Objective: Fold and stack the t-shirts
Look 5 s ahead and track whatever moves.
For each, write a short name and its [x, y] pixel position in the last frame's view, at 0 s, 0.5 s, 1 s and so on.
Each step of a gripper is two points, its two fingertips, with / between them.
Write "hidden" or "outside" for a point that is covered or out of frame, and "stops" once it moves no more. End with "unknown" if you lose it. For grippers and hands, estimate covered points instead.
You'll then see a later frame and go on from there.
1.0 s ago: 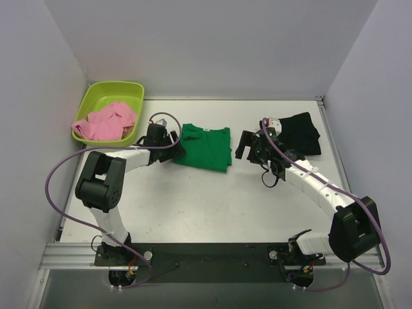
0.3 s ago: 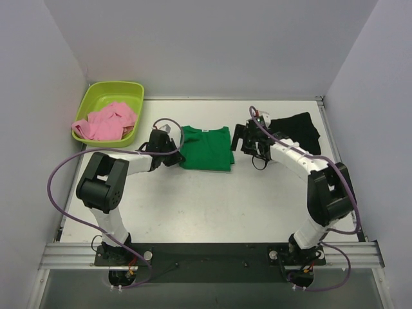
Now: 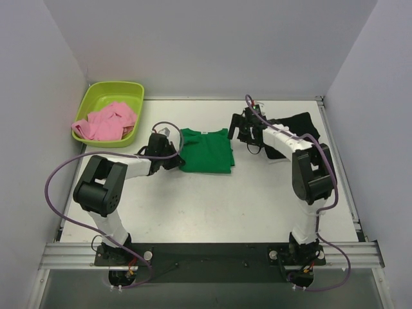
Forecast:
green t-shirt: [207, 151] [207, 153] [207, 153] [207, 154] [227, 146] [255, 133] [269, 131] [283, 129] [289, 130] [290, 134] [291, 134]
left gripper: [185, 164]/[182, 160] [185, 166]/[182, 162] [185, 166]/[182, 162] [186, 167]/[184, 163] [207, 159]/[204, 154] [235, 144]/[231, 140] [249, 144]/[246, 139] [263, 143]/[260, 139] [269, 145]/[267, 141] [270, 149]/[268, 145] [273, 153]/[264, 137]
right gripper: [230, 138]/[241, 141] [222, 140]/[233, 141] [220, 140]/[226, 140] [221, 140]/[224, 141] [237, 129]/[240, 130] [261, 112]/[265, 114] [275, 108]/[279, 110] [289, 104]/[293, 106] [294, 104]/[298, 107] [294, 108]/[298, 110] [298, 108]/[302, 111]

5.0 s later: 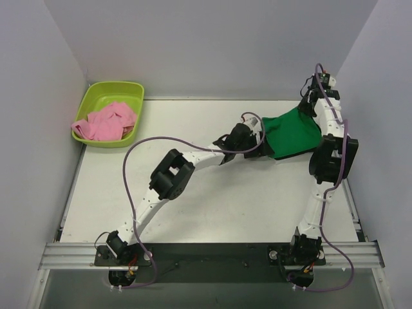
left gripper: [274, 153]/[264, 136] [258, 167]/[247, 145] [234, 163]/[220, 141] [219, 153]/[201, 132] [198, 153]/[184, 133] [183, 152]/[171, 134] [177, 156]/[166, 139] [174, 158]/[164, 141] stops
right gripper: [299, 108]/[303, 111] [301, 104]/[312, 111] [283, 106]/[295, 113] [269, 127]/[282, 134] [263, 148]/[277, 154] [256, 152]/[270, 157] [252, 136]/[265, 140] [249, 123]/[262, 127] [247, 119]/[260, 123] stops

